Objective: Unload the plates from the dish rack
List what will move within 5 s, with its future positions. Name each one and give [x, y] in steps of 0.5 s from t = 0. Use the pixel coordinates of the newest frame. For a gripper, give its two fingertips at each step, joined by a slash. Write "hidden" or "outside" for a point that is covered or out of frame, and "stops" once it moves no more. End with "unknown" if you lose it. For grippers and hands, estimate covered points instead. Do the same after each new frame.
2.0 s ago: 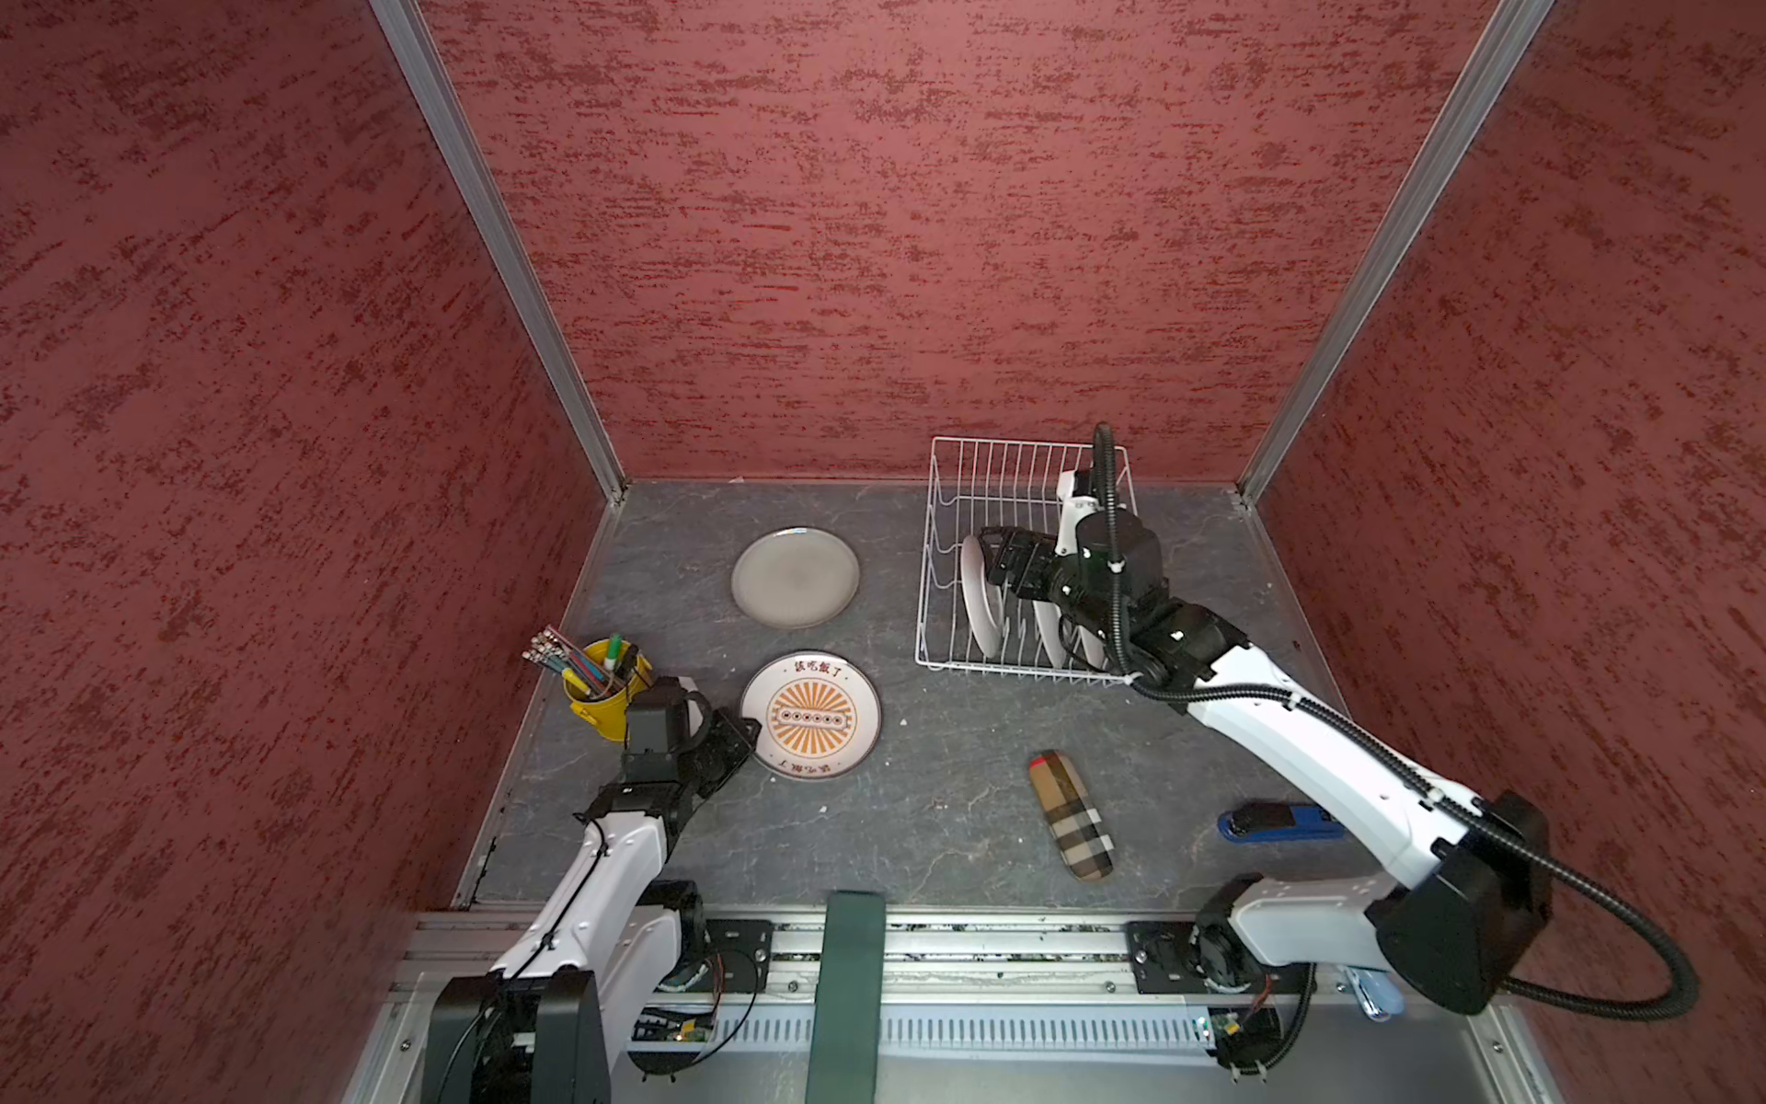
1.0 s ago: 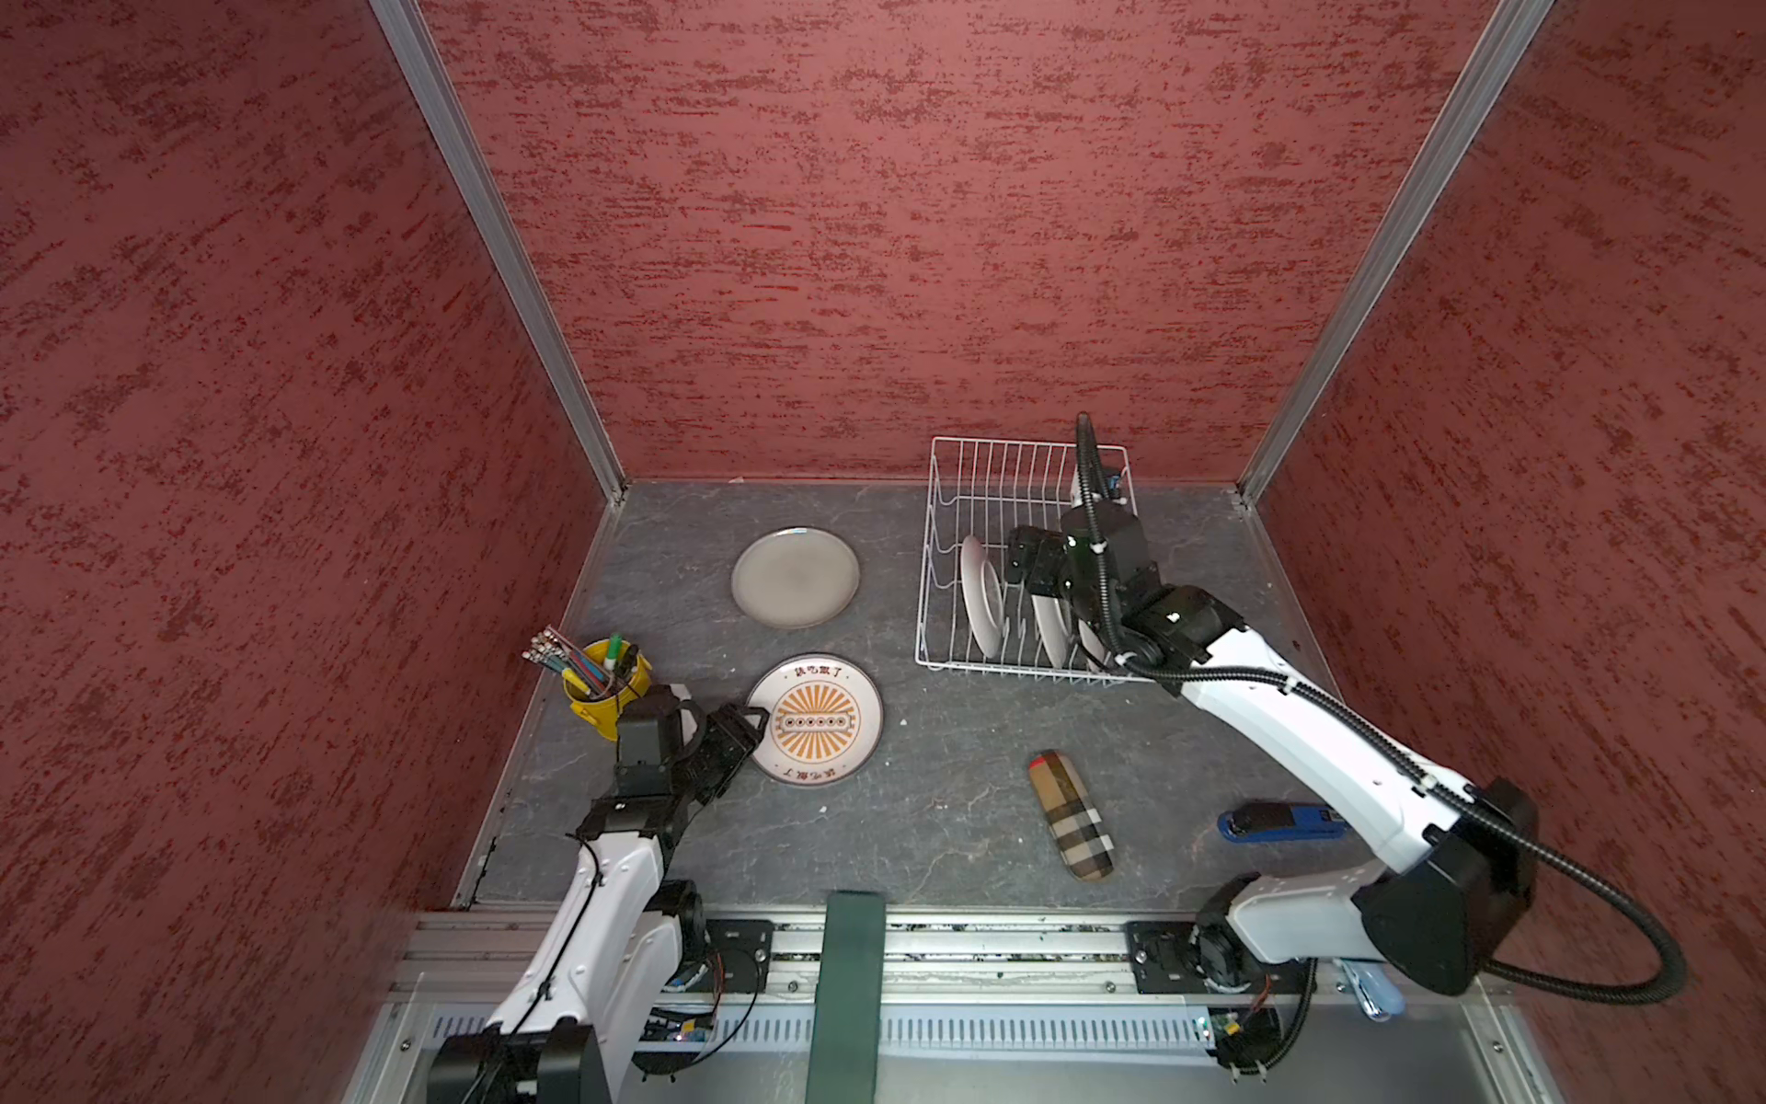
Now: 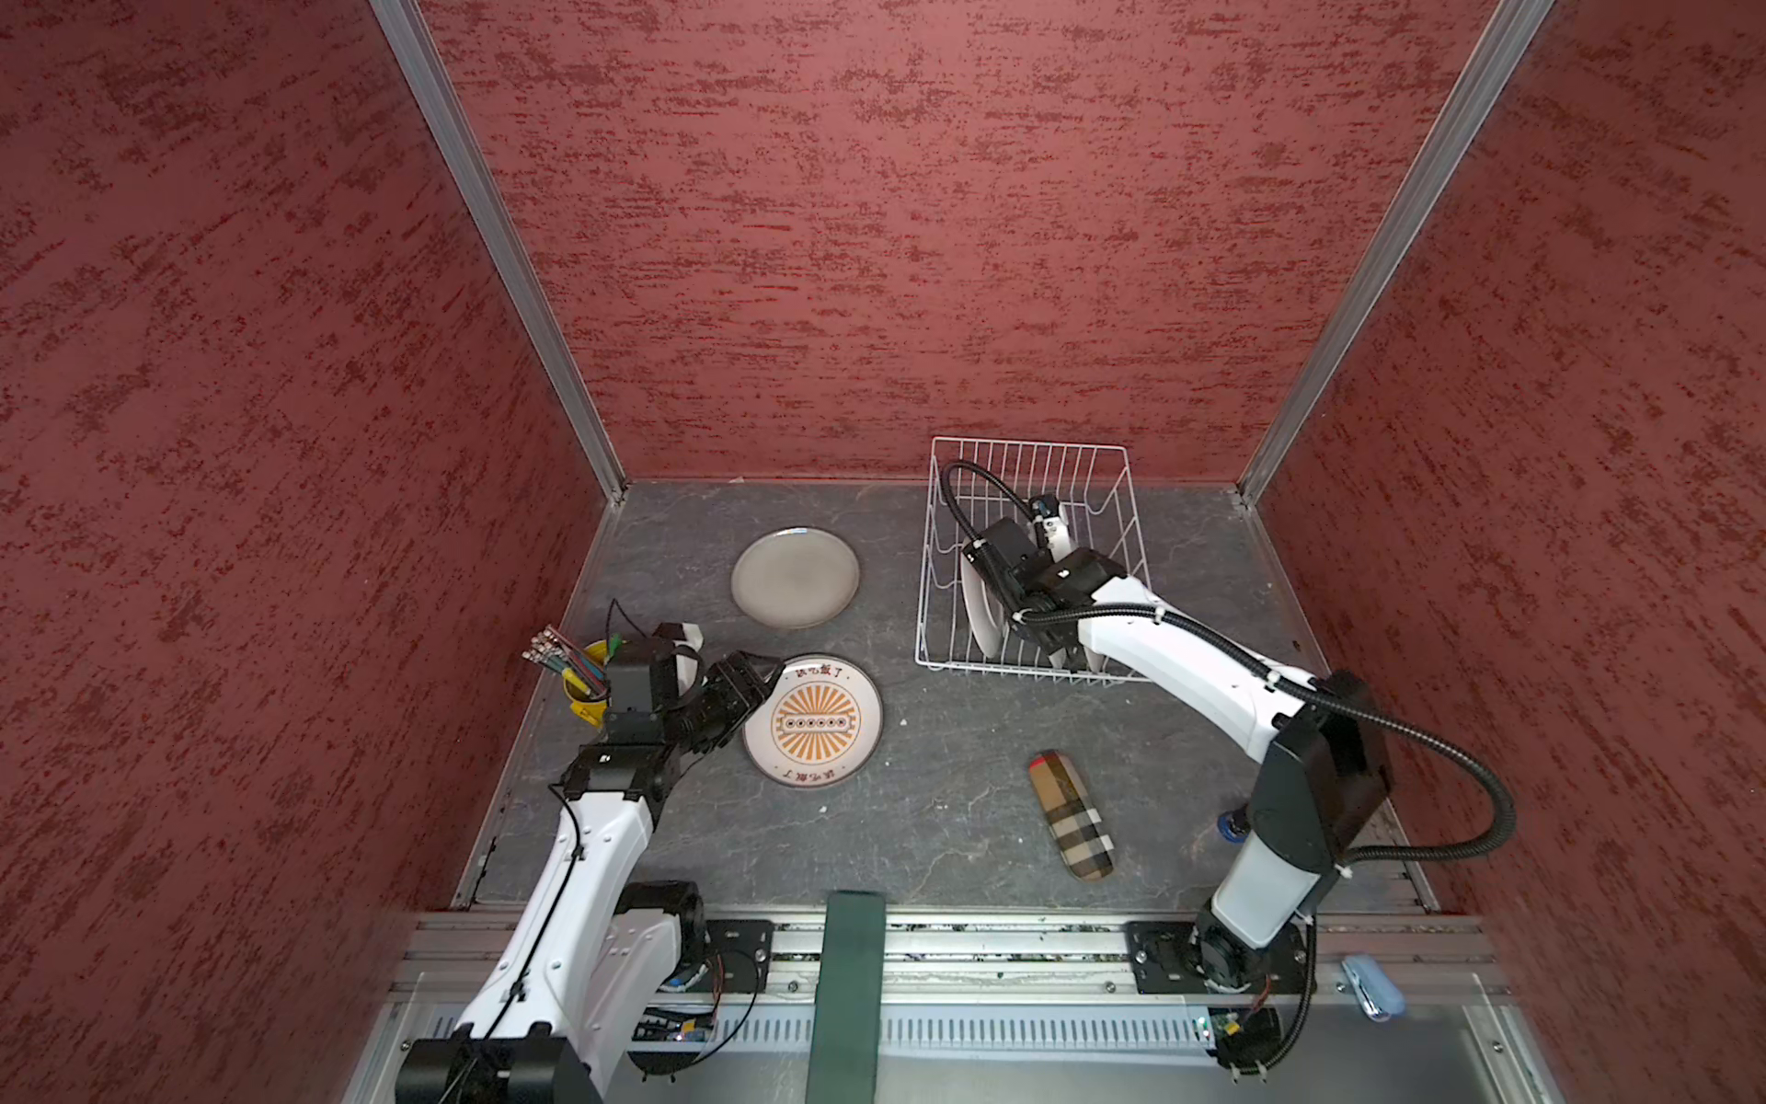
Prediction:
white plate with teal and red rim: [1049, 602] [1049, 602] hidden [1049, 602] [1049, 602] [1051, 594] [1046, 588] [1037, 570] [1027, 529] [1022, 486] [986, 494]
robot's left gripper: [755, 695]/[783, 665] [765, 681]/[793, 654] [766, 681]/[795, 654] [767, 682]/[796, 655] [773, 681]/[802, 655] [774, 681]/[802, 655] [776, 682]/[804, 656] [779, 676]/[807, 650] [802, 652]/[833, 630] [822, 627]/[851, 606] [825, 609]/[849, 587]
robot's right gripper: [1053, 581]/[1104, 574] [1058, 589]/[1102, 581] [1019, 576]/[1060, 568] [1015, 587]/[1045, 579] [1025, 581]/[1046, 574] [1048, 569]/[1050, 568] [1039, 565]/[1041, 564] [1029, 553]/[1031, 552] [1019, 525]/[1022, 524] [1034, 490]/[1037, 490] [998, 484]/[1001, 484]

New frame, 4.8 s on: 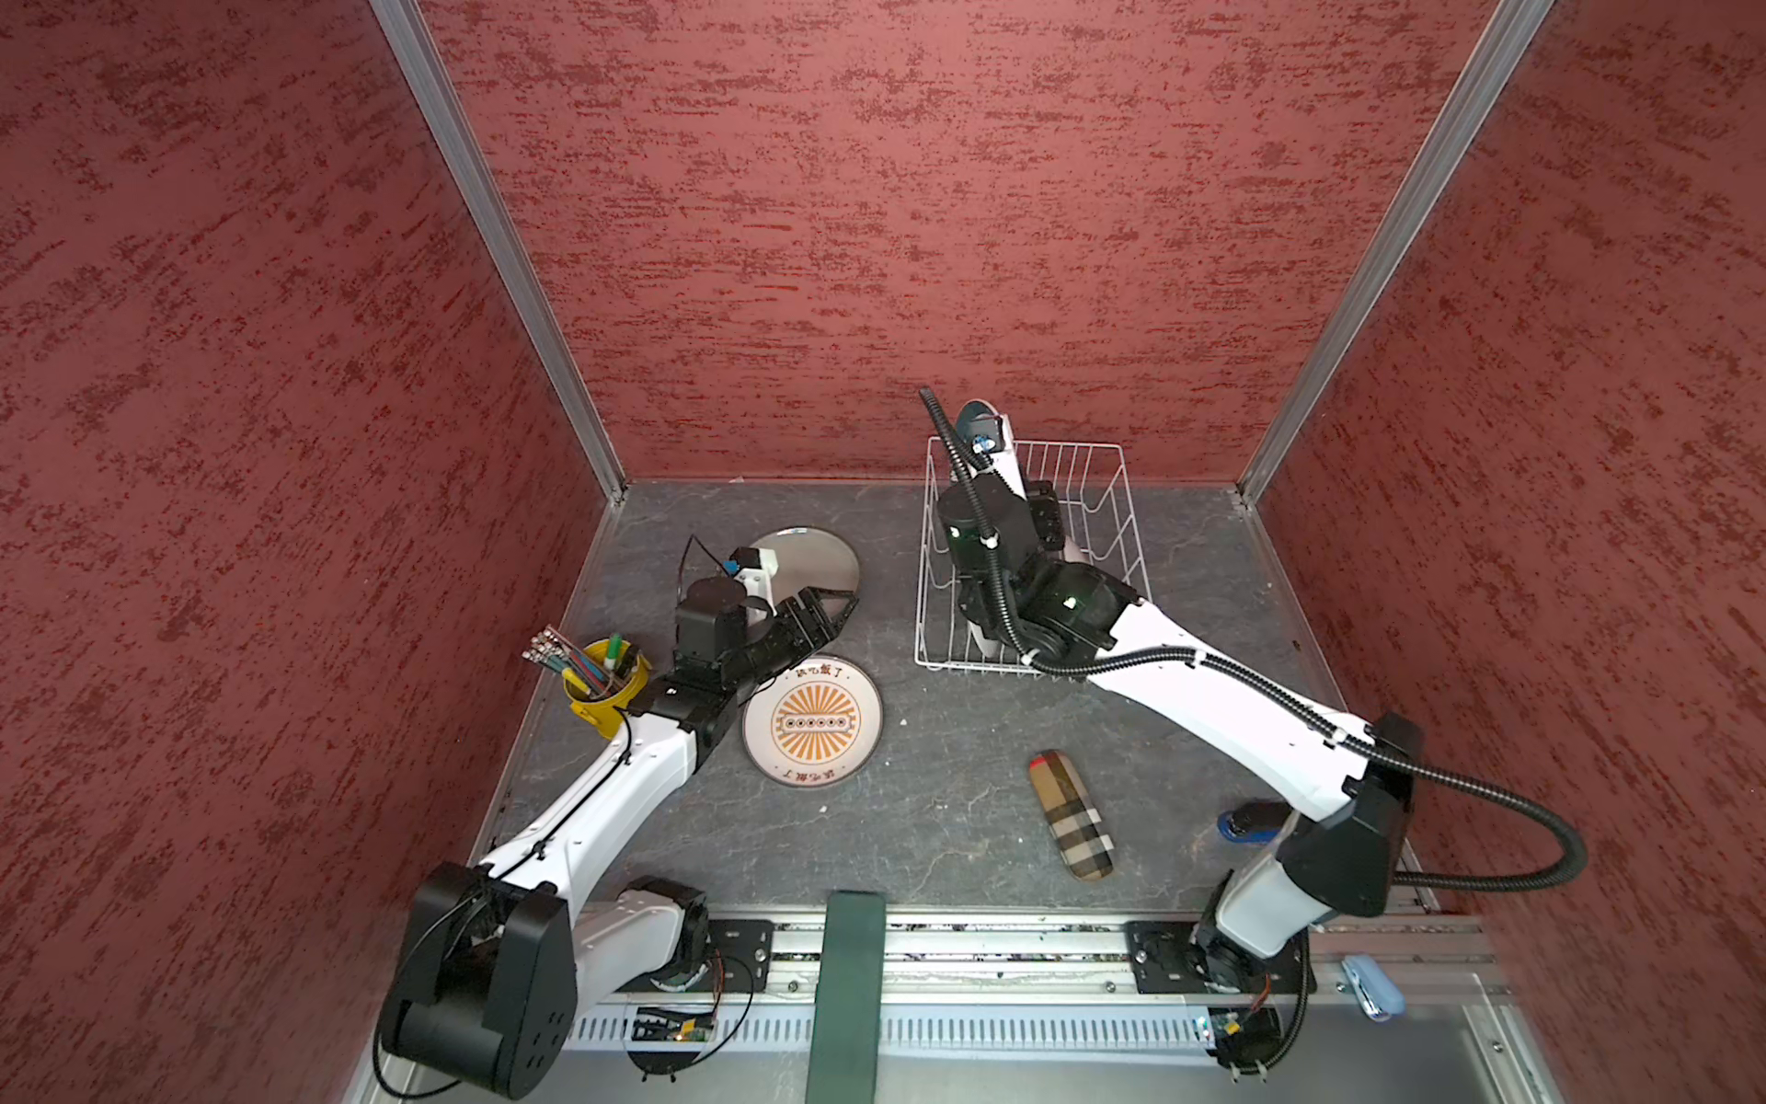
white plate with teal and red rim: [1004, 477] [949, 527] [901, 567] [888, 571] [871, 580] [846, 600] [823, 650] [811, 700] [809, 710] stops
robot's left gripper: [828, 618]/[855, 598] [816, 593]/[835, 570] [814, 592]/[832, 570] [814, 594]/[824, 581] [809, 589]/[811, 586] [786, 601]/[788, 600] [758, 666]/[760, 665] [754, 719]/[756, 717] [755, 728]/[757, 726] [755, 732]/[760, 726] [743, 751]/[773, 720]
robot's right gripper: [1016, 473]/[1019, 472] [990, 502]/[993, 502] [963, 548]/[965, 548] [951, 546]/[953, 546] [933, 560]/[935, 561] [919, 548]/[963, 557] [949, 533]/[996, 543] stops

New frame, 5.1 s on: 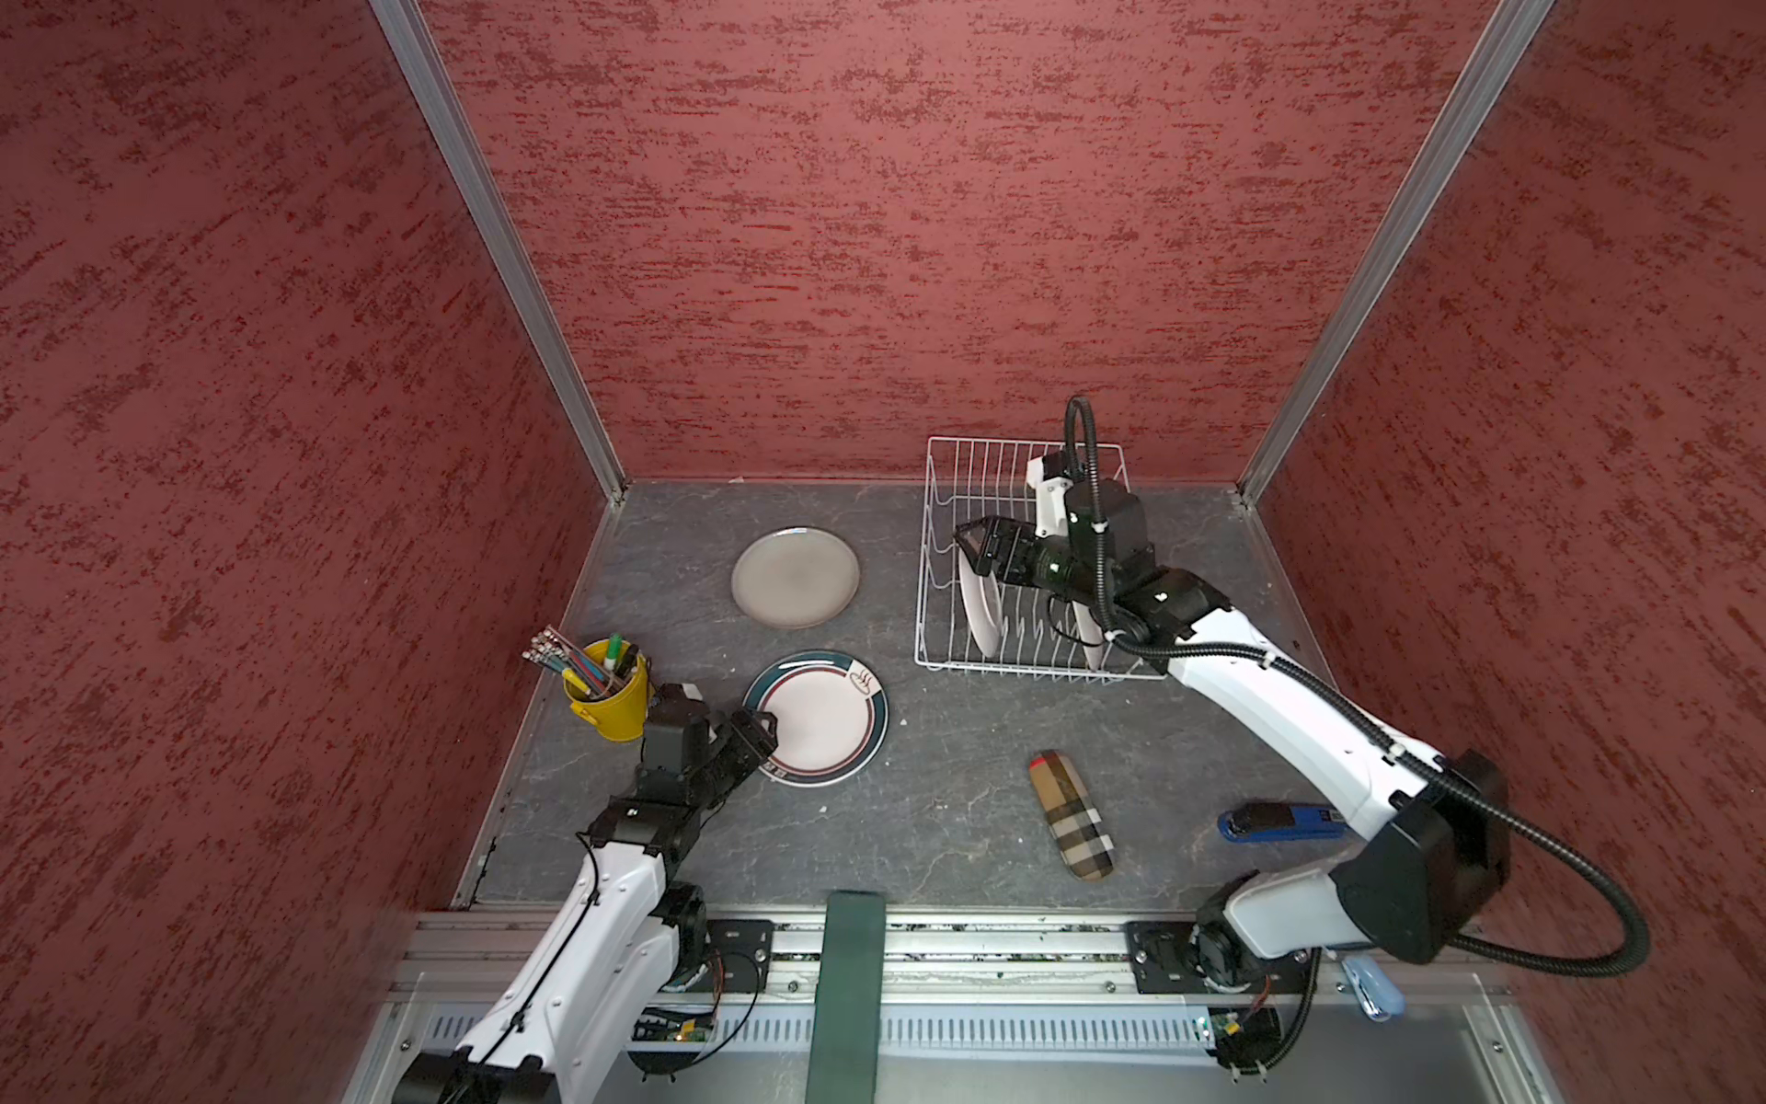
robot's left gripper: [741, 750]/[773, 719] [737, 749]/[777, 719] [756, 687]/[801, 668] [791, 668]/[835, 653] [771, 656]/[811, 638] [772, 656]/[812, 638] [780, 657]/[820, 639] [793, 662]/[832, 645] stops
robot's right gripper: [958, 531]/[1006, 539] [965, 533]/[1015, 541] [994, 542]/[1051, 551] [1057, 573]/[1123, 574] [1030, 577]/[1089, 566] [1035, 582]/[1073, 565] [1049, 576]/[1079, 560] [1072, 571]/[1077, 568] stops

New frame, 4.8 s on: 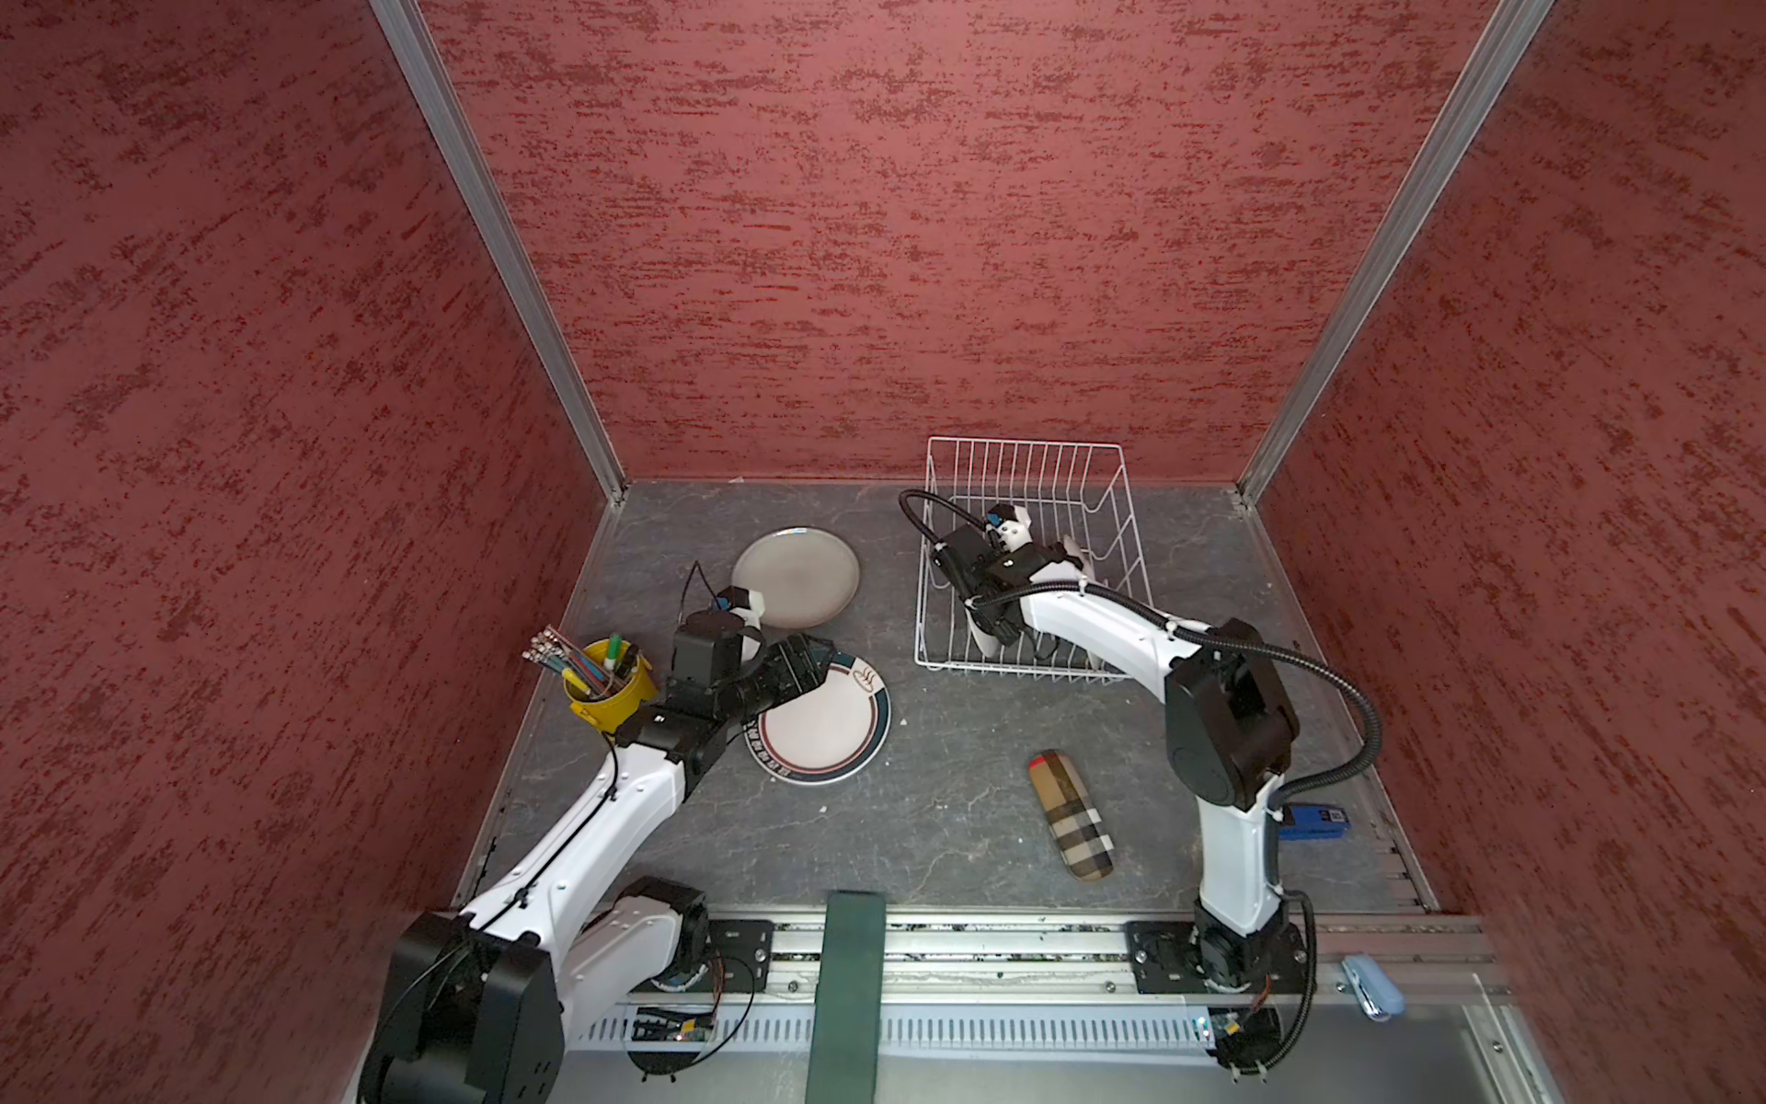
white plate with orange sunburst: [1085, 599] [1080, 575] [1070, 537] [1043, 504] [981, 514] [918, 560] [877, 578] [865, 587] [856, 599] [819, 630] [811, 672]
robot's left gripper: [795, 666]/[833, 648] [798, 668]/[835, 650] [800, 659]/[836, 640] [811, 647]/[842, 628] [821, 631]/[847, 611] [810, 614]/[830, 593] [801, 607]/[818, 587] [805, 601]/[810, 595] [798, 604]/[799, 603] [759, 637]/[761, 635] [751, 698]/[753, 697]
robot's right gripper: [1075, 564]/[1077, 563] [1069, 540]/[1071, 539] [1069, 509]/[1072, 507] [1070, 476]/[1074, 475] [1029, 490]/[1033, 489] [967, 534]/[970, 534] [937, 550]/[939, 550] [927, 562]/[930, 562] [906, 559]/[951, 564] [940, 540]/[988, 546] [951, 543]/[1000, 550]

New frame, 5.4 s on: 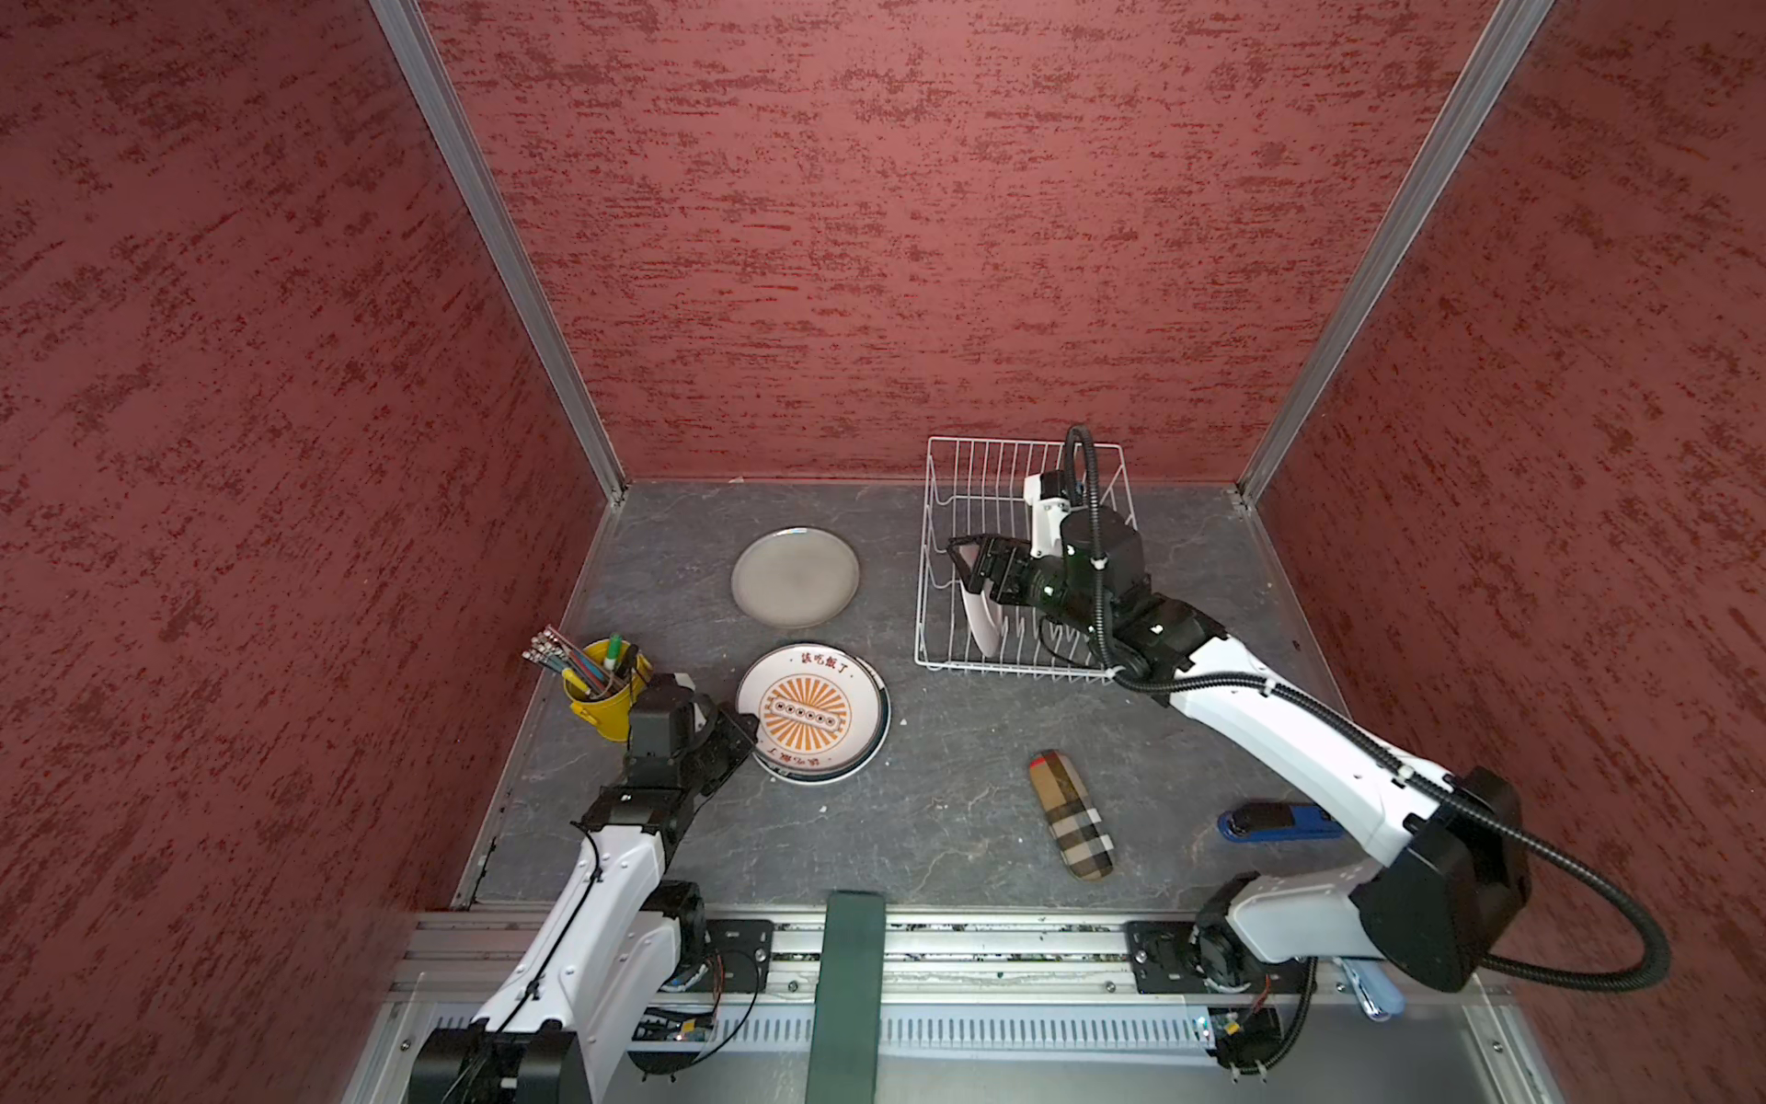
robot's left gripper: [754, 722]/[755, 720] [758, 724]/[759, 722] [748, 730]/[767, 709] [738, 738]/[770, 709] [748, 729]/[789, 705] [742, 721]/[786, 697] [741, 669]/[786, 650] [755, 671]/[799, 652] stops
robot's right gripper: [950, 544]/[999, 551] [951, 548]/[1001, 554] [954, 547]/[1006, 554] [955, 548]/[1008, 554] [957, 547]/[1010, 553] [977, 545]/[1035, 554] [971, 561]/[1036, 559] [946, 573]/[994, 558] [952, 576]/[985, 559] [957, 576]/[980, 563] [961, 581]/[977, 571]

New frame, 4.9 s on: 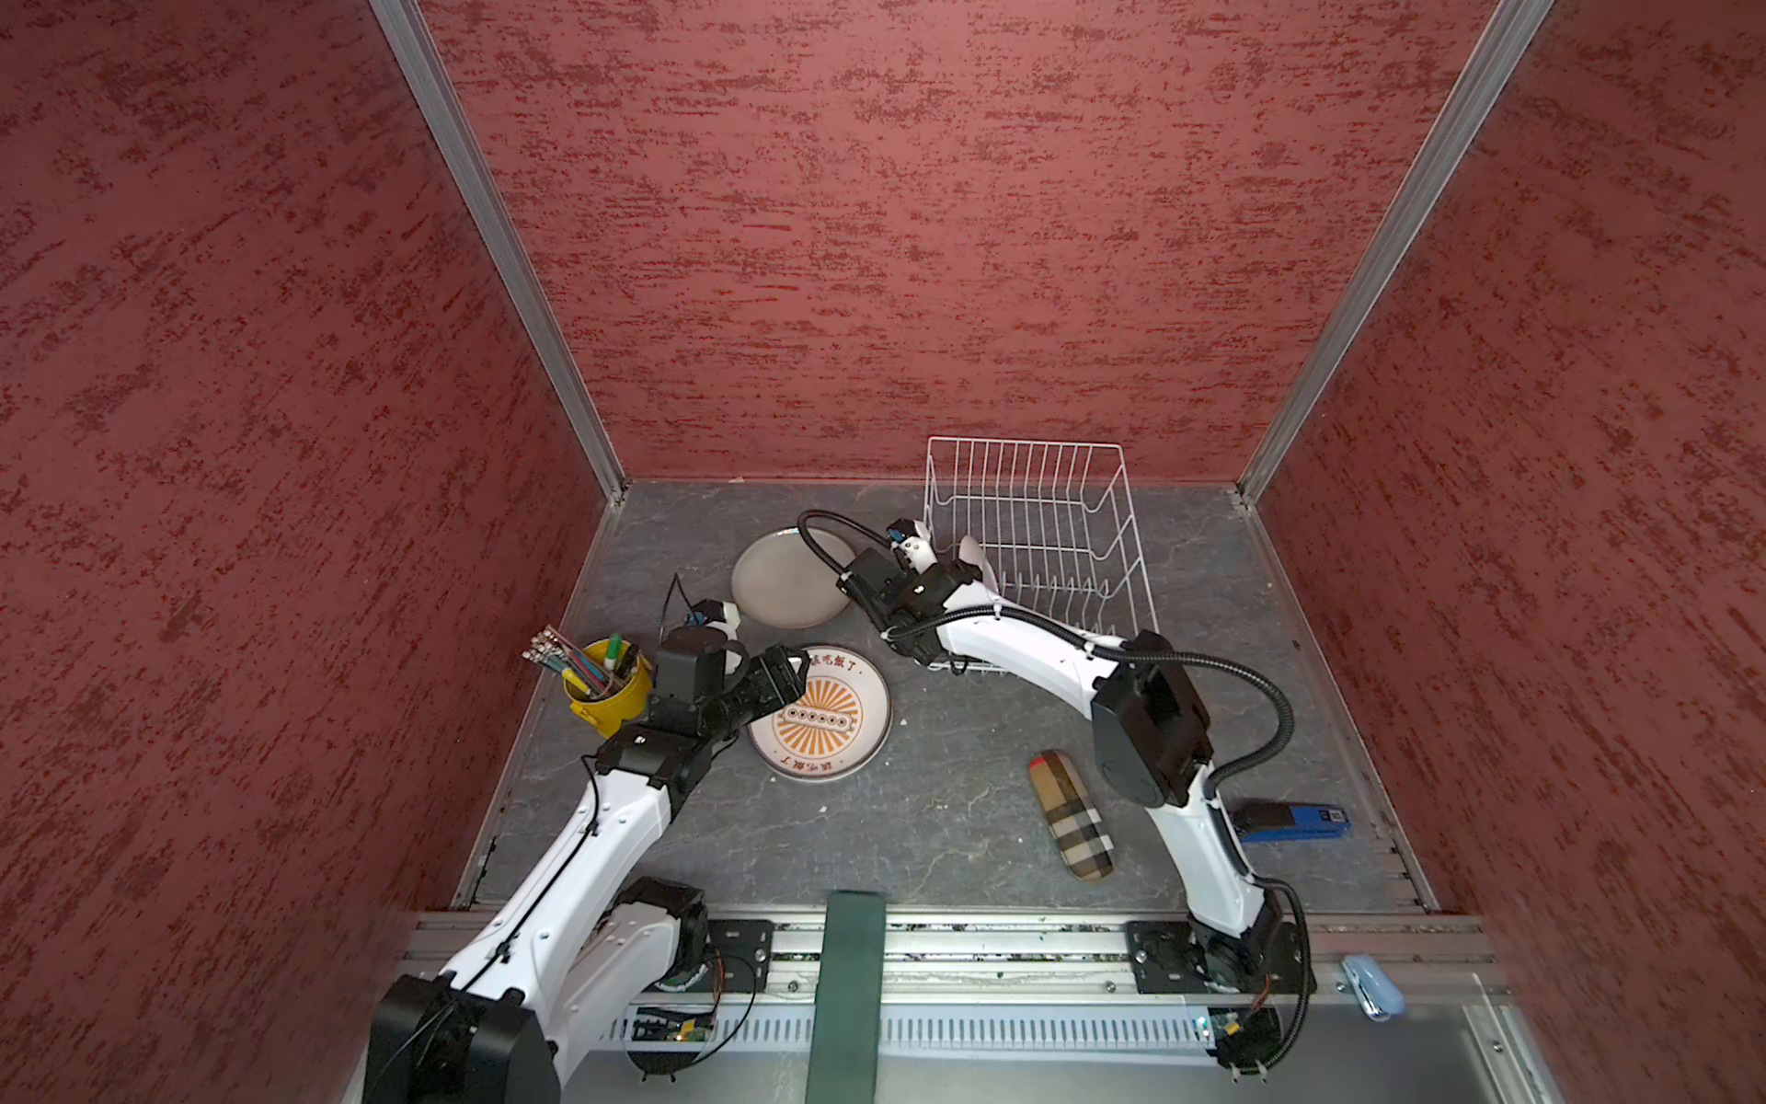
white plate with green lettered rim: [980, 596] [979, 596] [978, 585] [990, 544] [937, 552] [872, 577] [827, 612] [823, 620] [817, 646] [817, 675] [817, 704]
robot's left gripper: [766, 677]/[808, 658] [768, 678]/[808, 658] [769, 676]/[808, 655] [771, 673]/[807, 651] [776, 665]/[799, 638] [781, 655]/[800, 628] [779, 653]/[789, 634] [773, 641]/[774, 640] [761, 669]/[762, 668] [759, 715]/[760, 713] [762, 725]/[764, 724]
robot's right gripper: [961, 581]/[978, 570] [975, 569]/[978, 567] [978, 565]/[980, 563] [1004, 526]/[1007, 525] [974, 535]/[978, 535] [903, 564]/[906, 564] [871, 586]/[874, 586] [861, 590]/[883, 592] [867, 569]/[902, 571] stops

